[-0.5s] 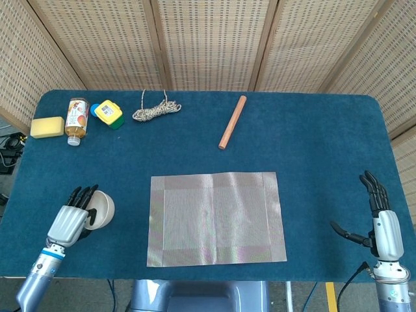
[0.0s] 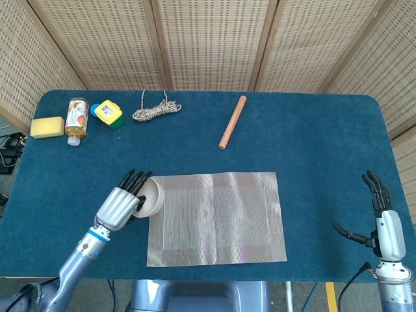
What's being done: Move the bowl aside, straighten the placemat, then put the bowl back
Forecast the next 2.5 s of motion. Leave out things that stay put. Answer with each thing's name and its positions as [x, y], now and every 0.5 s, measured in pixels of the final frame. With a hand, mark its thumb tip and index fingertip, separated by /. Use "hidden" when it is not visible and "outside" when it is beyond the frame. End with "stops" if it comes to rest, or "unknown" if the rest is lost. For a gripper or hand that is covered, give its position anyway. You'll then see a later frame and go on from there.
cream bowl: [146, 198] [198, 204] [216, 213] stops
left robot hand: [138, 210]/[151, 172] [194, 209]/[208, 181] [211, 218]/[224, 192] [202, 218]/[219, 195] [144, 210]/[160, 173] [78, 223]/[75, 182]
right robot hand: [333, 222]/[363, 175] [339, 220]/[370, 173] [344, 218]/[376, 172] [343, 219]/[375, 172] [334, 222]/[361, 175] [333, 229]/[346, 183]

